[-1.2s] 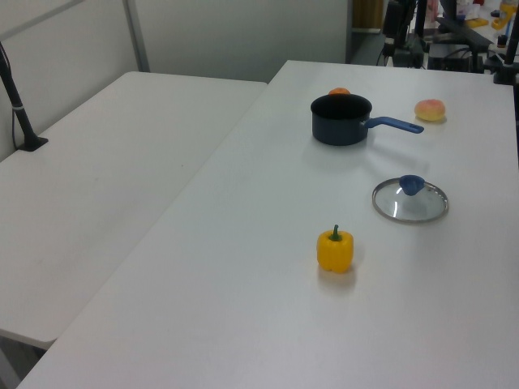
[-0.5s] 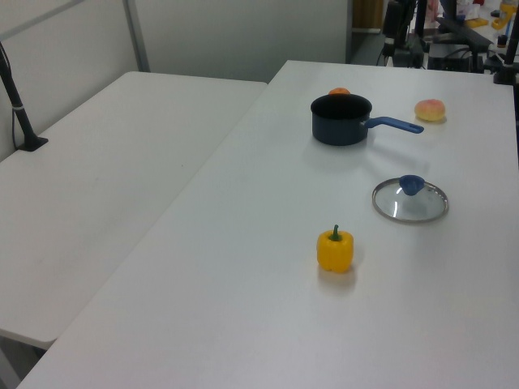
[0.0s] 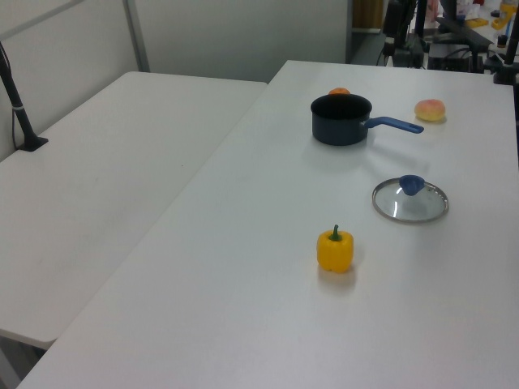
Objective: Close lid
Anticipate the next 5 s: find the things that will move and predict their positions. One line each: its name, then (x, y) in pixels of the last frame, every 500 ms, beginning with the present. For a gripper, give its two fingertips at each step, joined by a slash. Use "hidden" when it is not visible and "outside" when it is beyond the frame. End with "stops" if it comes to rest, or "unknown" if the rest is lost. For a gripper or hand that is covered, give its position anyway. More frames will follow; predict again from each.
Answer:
glass lid with blue knob: (410, 199) (410, 199) (410, 199) (410, 199) (410, 199) (410, 199) (410, 199) (410, 199) (411, 199) (413, 199) (415, 168)
gripper: (398, 44)/(387, 55) (399, 41)/(388, 52) (404, 57)/(393, 69) (424, 97)/(415, 111) (442, 130)/(441, 147) (428, 149)/(428, 169) (413, 162)/(413, 183) (411, 175)/(411, 194) (408, 178)/(409, 196) (409, 181)/(409, 196) (412, 151)/(412, 165)

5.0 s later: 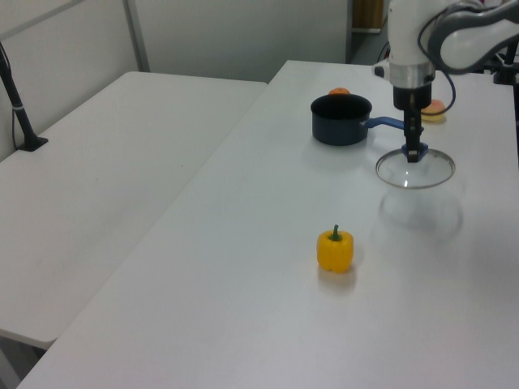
glass lid with blue knob: (415, 167) (407, 119) (391, 84) (369, 88) (354, 93) (346, 97) (343, 101) stops
gripper: (412, 150)/(412, 164) (407, 98)/(405, 110) (394, 62)/(386, 70) (374, 73)/(363, 81) (359, 77)/(348, 86) (350, 82)/(340, 90) (348, 86)/(338, 95) (346, 88)/(336, 97) (345, 86)/(334, 97) (348, 76)/(333, 89) (383, 48)/(364, 61)

